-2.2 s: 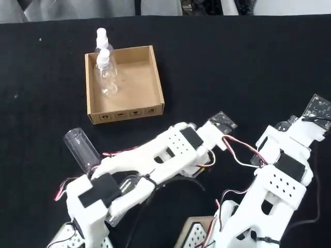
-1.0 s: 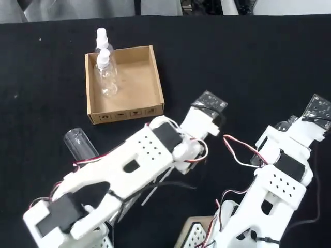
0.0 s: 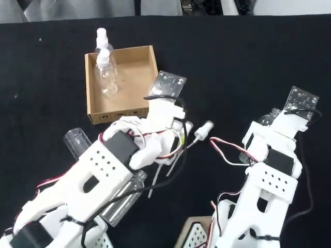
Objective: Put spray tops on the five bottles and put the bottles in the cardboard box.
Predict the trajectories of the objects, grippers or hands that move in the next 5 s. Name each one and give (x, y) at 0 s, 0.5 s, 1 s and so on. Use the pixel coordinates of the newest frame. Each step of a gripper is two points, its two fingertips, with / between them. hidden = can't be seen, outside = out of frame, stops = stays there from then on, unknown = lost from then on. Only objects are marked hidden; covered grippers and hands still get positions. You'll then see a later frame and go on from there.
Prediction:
white spray top with tube: (166, 154) (167, 144) (164, 135) (153, 126) (140, 116) (121, 108) (102, 101) (91, 99) (81, 97) (80, 97) (90, 98)
clear plastic bottle: (260, 136) (253, 133) (246, 129) (236, 126) (226, 125) (214, 123) (199, 121) (179, 119) (168, 122) (165, 127) (165, 129)
left gripper: (173, 132)/(182, 135) (170, 124)/(182, 126) (163, 120)/(177, 123) (149, 112)/(164, 115) (134, 103)/(149, 104) (111, 96)/(126, 94) (87, 90)/(101, 85) (74, 89)/(84, 82) (61, 88)/(70, 81) (59, 88)/(67, 81) (70, 89)/(80, 81)
right gripper: (253, 127)/(272, 138) (246, 125)/(266, 135) (238, 119)/(259, 128) (226, 118)/(249, 124) (213, 118)/(239, 120) (200, 120)/(227, 118) (186, 121)/(212, 116) (167, 123)/(192, 115) (156, 126)/(180, 116) (152, 129)/(176, 118) (152, 130)/(175, 118)

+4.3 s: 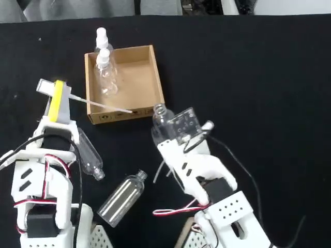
white spray top with tube: (76, 96) (86, 97) (96, 99) (107, 100) (110, 99) (114, 99) (118, 99) (124, 103) (131, 106) (141, 113) (145, 119)
clear plastic bottle: (165, 126) (165, 128) (166, 131) (166, 133) (166, 133) (166, 134) (166, 134) (165, 134) stops
left gripper: (54, 87)/(62, 81) (66, 89)/(75, 81) (78, 90)/(88, 82) (89, 91)/(101, 82) (93, 90)/(105, 82) (97, 89)/(110, 82) (101, 90)/(115, 83) (109, 95)/(124, 88) (117, 100)/(133, 94) (130, 103)/(145, 101) (133, 106)/(150, 105)
right gripper: (153, 129)/(176, 118) (152, 130)/(176, 118) (152, 131)/(175, 118) (152, 132)/(174, 117) (152, 133)/(174, 118) (152, 133)/(174, 118) (152, 133)/(174, 119) (150, 134)/(171, 119) (149, 135)/(169, 118) stops

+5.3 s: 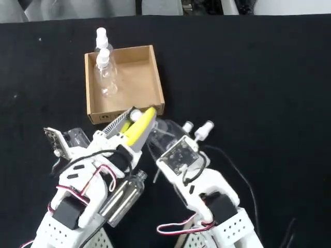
white spray top with tube: (147, 123) (145, 128) (148, 128) (150, 126) (152, 124) (158, 125) (162, 129) (164, 131) (167, 130) stops
clear plastic bottle: (162, 136) (157, 139) (156, 139) (156, 138) (156, 137) (159, 138) (160, 136) (161, 135) (164, 133) stops
left gripper: (134, 107)/(154, 107) (134, 106)/(154, 105) (122, 100)/(142, 96) (118, 100)/(139, 96) (120, 103)/(141, 101) (129, 108)/(151, 109) (133, 110)/(154, 113) (122, 105)/(144, 105) (89, 101)/(113, 96) (71, 107)/(93, 100) (68, 116)/(89, 107)
right gripper: (147, 137)/(168, 120) (143, 142)/(163, 124) (142, 143)/(162, 125) (142, 141)/(163, 124) (141, 139)/(164, 123) (143, 139)/(165, 123) (144, 138)/(166, 122) (145, 136)/(167, 122) (148, 134)/(171, 120) stops

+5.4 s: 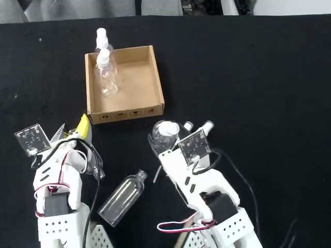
white spray top with tube: (167, 130) (168, 129) (170, 125) (171, 120) (148, 105) (126, 89) (108, 77) (108, 78) (108, 79) (110, 83) (114, 84)
clear plastic bottle: (164, 133) (165, 131) (164, 123) (160, 117) (142, 106) (123, 96) (109, 88) (109, 89) (110, 90) (112, 93) (114, 94)
right gripper: (148, 134)/(171, 120) (148, 132)/(171, 119) (147, 125)/(171, 107) (142, 116)/(167, 98) (125, 106)/(149, 91) (107, 97)/(131, 83) (94, 89)/(117, 77) (94, 88)/(118, 78) (95, 87)/(118, 79) (98, 92)/(121, 82) (100, 93)/(123, 84)

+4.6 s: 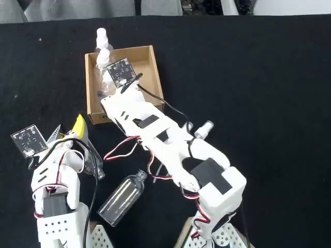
left gripper: (62, 124)/(81, 114) (62, 124)/(81, 114) (62, 124)/(81, 114) (62, 124)/(81, 114) (62, 124)/(81, 114) (62, 124)/(81, 114) (62, 124)/(81, 114) (62, 124)/(81, 114) (60, 124)/(79, 114) (54, 126)/(73, 114) (54, 126)/(72, 114)
right gripper: (98, 92)/(122, 83) (100, 93)/(123, 84) (99, 94)/(127, 83) (101, 98)/(142, 79) (104, 104)/(146, 84) (108, 108)/(152, 86) (114, 113)/(158, 90) (125, 123)/(167, 105) (130, 140)/(172, 124) (120, 165)/(162, 158) (115, 178)/(156, 178)

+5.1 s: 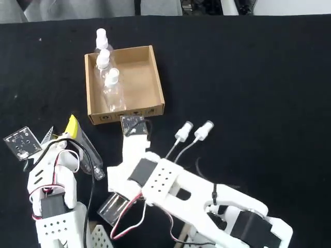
clear plastic bottle: (123, 198) (123, 198) (121, 197) (121, 196) (121, 195) (123, 190) (136, 178) (151, 175) (162, 177) (167, 177) (169, 174)
right gripper: (114, 181)/(155, 182) (113, 182)/(152, 191) (113, 183)/(150, 195) (113, 183)/(145, 197) (114, 183)/(136, 196) (119, 176)/(138, 188) (131, 165)/(152, 174) (142, 162)/(164, 165) (148, 167)/(170, 162) (150, 170)/(172, 161) (151, 171)/(171, 159)

